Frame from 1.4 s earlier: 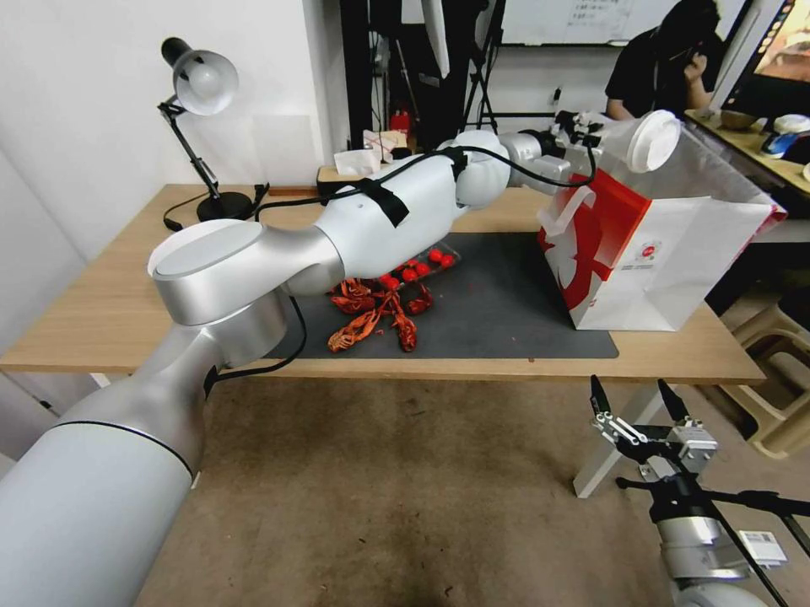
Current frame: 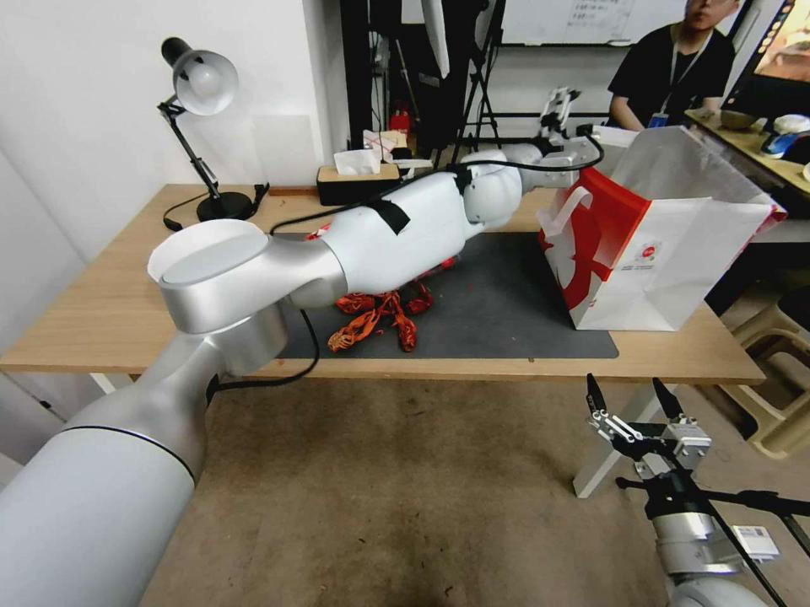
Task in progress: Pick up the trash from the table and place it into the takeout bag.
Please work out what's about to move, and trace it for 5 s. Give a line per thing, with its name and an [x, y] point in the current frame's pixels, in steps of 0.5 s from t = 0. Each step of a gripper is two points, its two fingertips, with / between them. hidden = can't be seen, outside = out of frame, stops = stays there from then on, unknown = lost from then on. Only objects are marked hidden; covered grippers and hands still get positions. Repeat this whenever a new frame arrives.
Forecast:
robot's left gripper: [580, 91]/[584, 152] [489, 117]/[536, 145] [414, 151]/[465, 166] [387, 180]/[440, 192] [320, 219]/[373, 227] [308, 230]/[362, 237] [259, 286]/[317, 284] [242, 329]/[304, 324] [236, 344]/[298, 337] [253, 306]/[313, 306] [273, 267]/[329, 275]
robot's right gripper: [653, 380]/[590, 376] [648, 379]/[585, 376] [646, 377]/[583, 374] [641, 376]/[578, 375] [638, 375]/[576, 374] [635, 374]/[573, 373] [634, 373]/[572, 372] [631, 370]/[569, 370] stops

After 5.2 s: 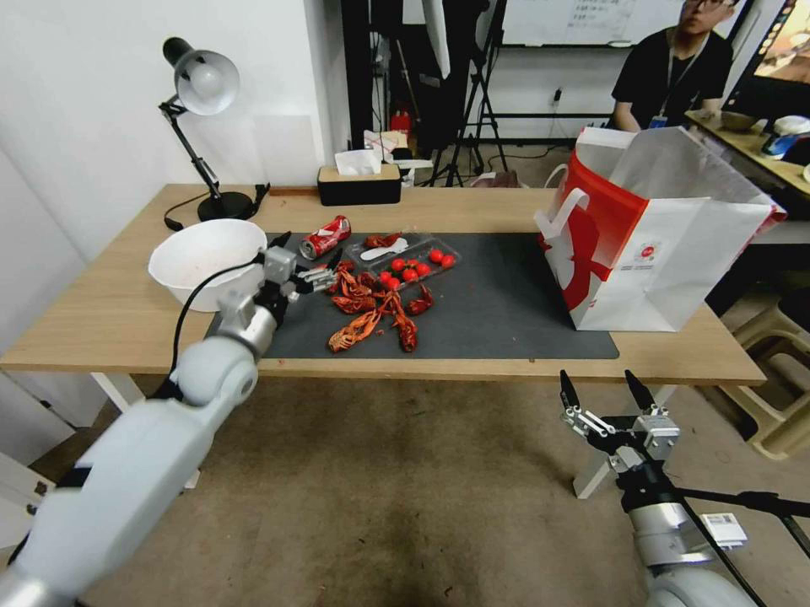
red soda can: [325, 236] [325, 236] [325, 236] [325, 236] [325, 236] [325, 236] [326, 236] [328, 232] [333, 220] [438, 143] [577, 96]
robot's left gripper: [280, 246]/[334, 258] [306, 191]/[350, 213] [328, 203]/[363, 229] [324, 217]/[358, 242] [304, 222]/[338, 245] [305, 227]/[340, 247] [308, 231]/[342, 249] [313, 239]/[333, 250] [320, 222]/[339, 230] [430, 147]/[452, 158] [560, 110]/[586, 125]
robot's right gripper: [625, 371]/[563, 372] [634, 375]/[571, 375] [640, 377]/[577, 376] [643, 379]/[580, 378] stops

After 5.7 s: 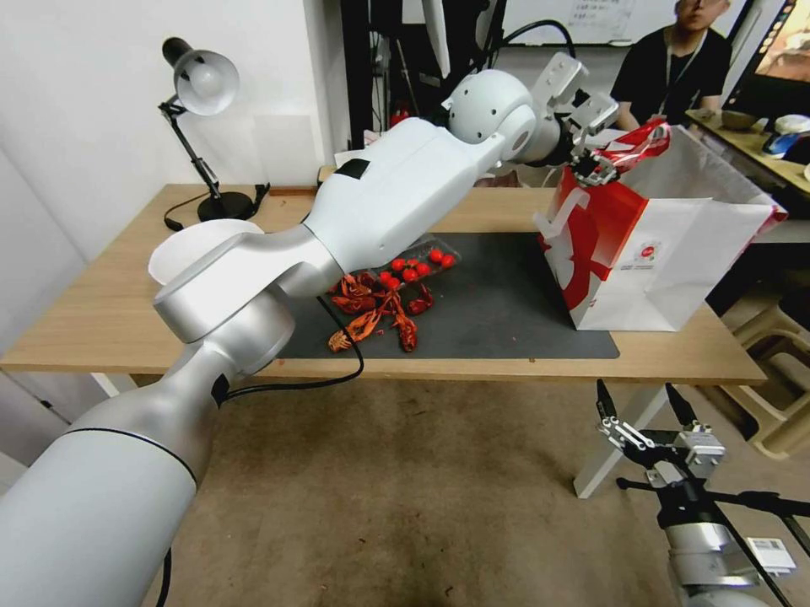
robot's left gripper: [595, 158]/[619, 176] [582, 137]/[623, 170] [587, 118]/[636, 155] [551, 112]/[605, 143] [451, 80]/[513, 91] [368, 147]/[427, 154] [295, 230]/[352, 234] [258, 289]/[317, 291] [249, 335]/[309, 336] [234, 376]/[296, 374] [232, 380]/[295, 378]
robot's right gripper: [667, 385]/[600, 382] [666, 388]/[600, 384] [662, 385]/[597, 382] [658, 384]/[593, 381] [657, 384]/[593, 381] [651, 381]/[587, 379] [644, 383]/[580, 381] [637, 382]/[574, 381] [634, 378]/[571, 378] [630, 372]/[568, 372] [625, 375]/[563, 376]

